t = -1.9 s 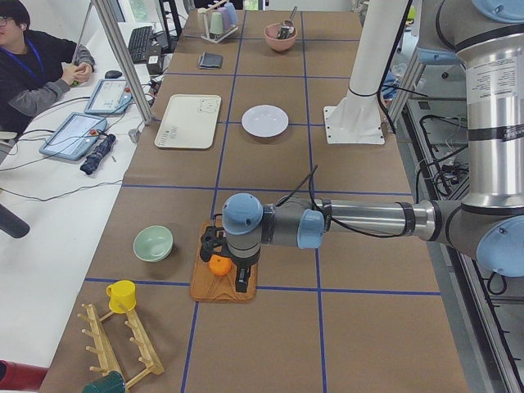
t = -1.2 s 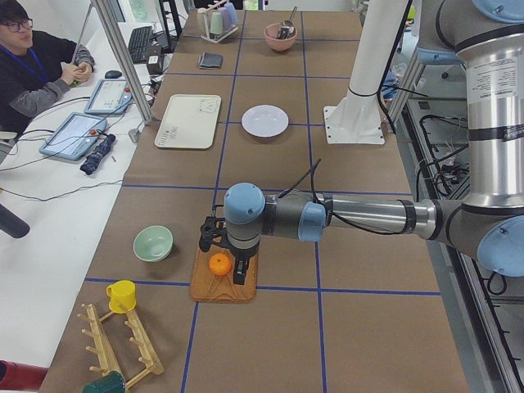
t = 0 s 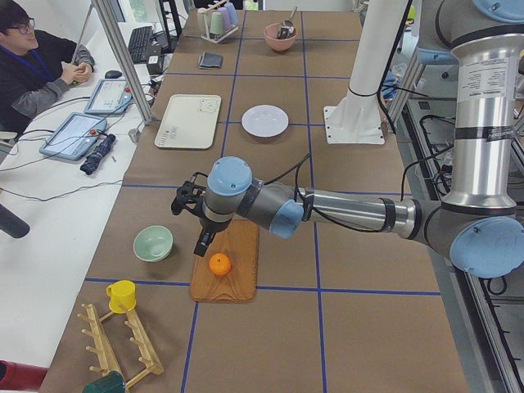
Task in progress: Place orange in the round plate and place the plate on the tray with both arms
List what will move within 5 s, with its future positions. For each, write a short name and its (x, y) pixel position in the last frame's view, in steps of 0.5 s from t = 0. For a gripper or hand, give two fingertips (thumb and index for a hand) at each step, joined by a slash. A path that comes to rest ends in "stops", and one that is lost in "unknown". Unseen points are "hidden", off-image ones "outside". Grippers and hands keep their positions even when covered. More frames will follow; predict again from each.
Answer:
orange: (219, 264) (219, 264) (219, 264) (219, 264) (219, 264) (219, 263) (215, 216) (220, 169) (244, 122) (253, 120) (261, 120)
human hand on the left: (79, 67)/(84, 72) (79, 67)/(84, 72) (79, 67)/(84, 72) (79, 67)/(84, 72) (79, 67)/(84, 72) (79, 67)/(84, 72) (79, 68)/(85, 73) (80, 67)/(87, 73) (83, 66)/(91, 72) (72, 71)/(78, 77) (60, 77)/(65, 83)
human hand on the right: (81, 65)/(79, 72) (81, 65)/(79, 72) (81, 65)/(79, 72) (81, 65)/(79, 72) (81, 65)/(79, 72) (81, 65)/(79, 72) (82, 66)/(80, 73) (73, 65)/(72, 73) (45, 62)/(49, 71) outside outside
robot's left gripper: (201, 252)/(214, 226) (213, 270)/(221, 243) (212, 278)/(218, 254) (211, 272)/(217, 248) (216, 273)/(222, 250) (215, 271)/(220, 252) (209, 235)/(214, 218) (212, 171)/(214, 157) (243, 129)/(242, 118) (262, 126)/(261, 116) (266, 126)/(266, 115)
robot's right gripper: (253, 2)/outside (248, 12)/(248, 5) (249, 15)/(249, 7) (249, 15)/(249, 8) (249, 16)/(249, 9) (249, 16)/(249, 9) (249, 17)/(248, 9) (249, 19)/(246, 13) (250, 25)/(246, 19) stops

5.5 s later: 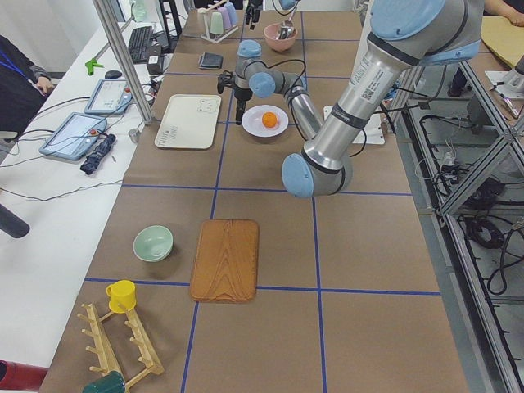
orange: (269, 120) (269, 120) (269, 120) (269, 120) (268, 120) (266, 121) (264, 123) (260, 128) stops
white round plate: (264, 120) (264, 120) (264, 120) (264, 120) (263, 122) (261, 124) (259, 125) stops
robot's left gripper: (238, 125)/(241, 111) (194, 180)/(204, 162) (171, 282)/(183, 253) (182, 316)/(191, 283) (185, 319)/(194, 286) stops
robot's right gripper: (250, 30)/(245, 24) (249, 44)/(250, 41) (256, 73)/(262, 73) (272, 101)/(278, 101) (270, 112)/(277, 111) (265, 114)/(270, 114) (263, 114)/(267, 114) (263, 111)/(266, 111) (262, 114)/(267, 114) (261, 119)/(265, 119) (261, 122)/(264, 121)

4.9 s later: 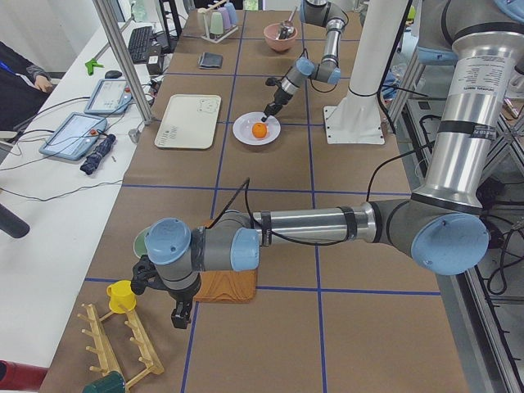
orange: (260, 129) (258, 129) (253, 129) (241, 126) (222, 121) (203, 116) (196, 117) (189, 118) (185, 117) stops
white round plate: (256, 128) (256, 128) (253, 124) (243, 119) (226, 114) (209, 109) (202, 111) (194, 114) stops
robot's left gripper: (187, 321)/(196, 288) (187, 321)/(196, 288) (187, 321)/(196, 288) (187, 321)/(195, 287) (186, 320)/(195, 287) (186, 319)/(195, 285) (185, 318)/(194, 285) (185, 318)/(194, 284) (185, 316)/(194, 283) (194, 309)/(202, 276) (210, 285)/(217, 254)
robot's right gripper: (261, 121)/(264, 121) (261, 120)/(263, 119) (260, 110)/(261, 110) (252, 103)/(252, 103) (240, 93)/(241, 94) (216, 96)/(217, 96) (198, 103)/(200, 103) (196, 102)/(199, 102) (203, 88)/(211, 83) (208, 60)/(210, 52) (225, 25)/(224, 15)

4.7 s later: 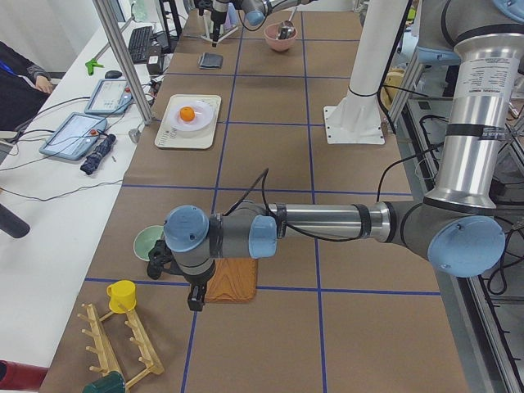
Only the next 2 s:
human hand on the left: (47, 83)/(51, 89) outside outside outside (87, 70)/(94, 75)
human hand on the right: outside (28, 82)/(25, 88) (33, 80)/(30, 86) (41, 77)/(38, 83) (49, 73)/(46, 80)
robot's left gripper: (202, 301)/(209, 269) (213, 280)/(220, 249) (216, 278)/(223, 247) (217, 280)/(224, 249) (225, 288)/(231, 257)
robot's right gripper: (214, 43)/(214, 35) (233, 12)/(232, 4) (254, 0)/outside outside (259, 0)/outside

